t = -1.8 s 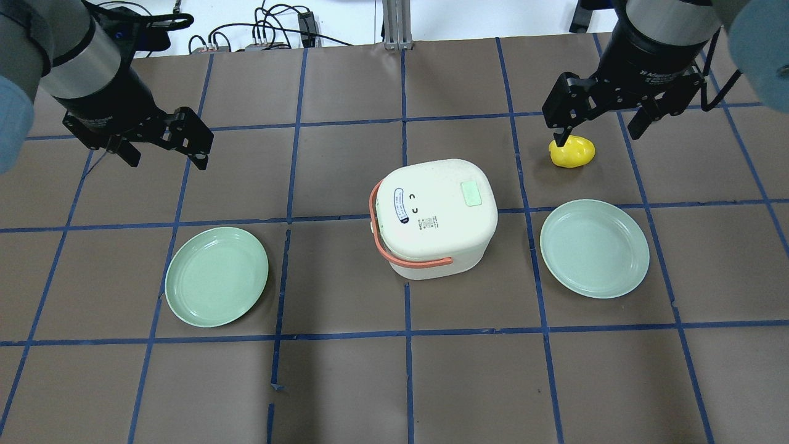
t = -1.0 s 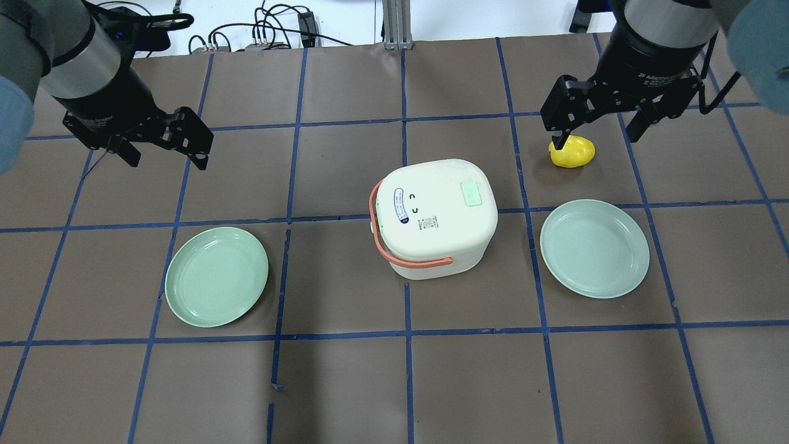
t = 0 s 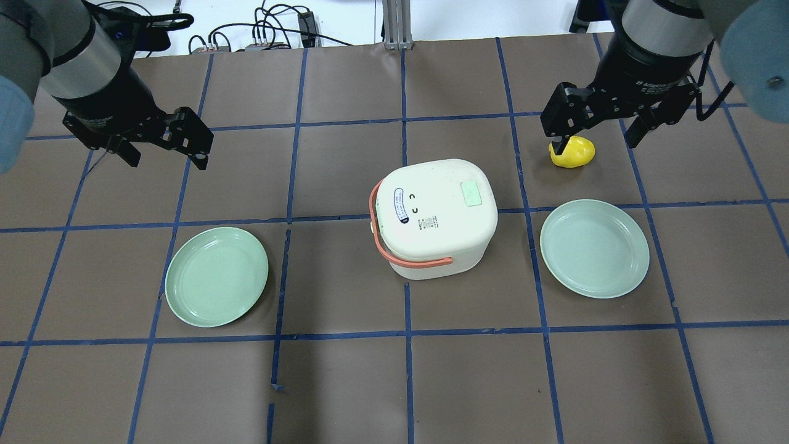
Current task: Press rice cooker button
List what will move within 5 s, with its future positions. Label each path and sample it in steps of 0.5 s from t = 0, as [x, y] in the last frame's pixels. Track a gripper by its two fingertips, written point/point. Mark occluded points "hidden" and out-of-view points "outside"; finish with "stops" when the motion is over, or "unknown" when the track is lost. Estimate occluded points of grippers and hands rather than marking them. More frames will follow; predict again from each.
robot's right gripper: [558, 148]/[626, 142] [561, 150]/[620, 145] [573, 152]/[596, 150] [561, 147]/[562, 147] [502, 154]/[502, 154] [473, 177]/[474, 177] [473, 178]/[474, 178] [472, 182]/[472, 182] [473, 183]/[473, 183] [473, 185]/[473, 184] [473, 190]/[473, 190]

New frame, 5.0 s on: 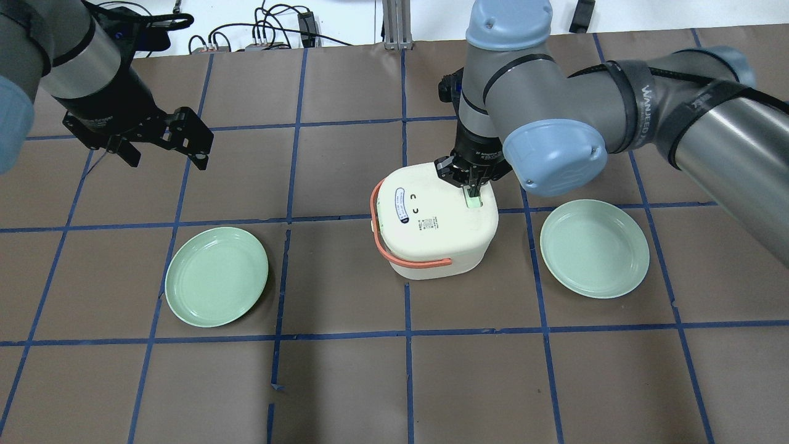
robot's right gripper: [473, 190]/[473, 190] [473, 192]/[473, 192] [476, 159]/[479, 158] [512, 100]/[546, 96] [535, 99]/[607, 93] [543, 108]/[612, 103] stops

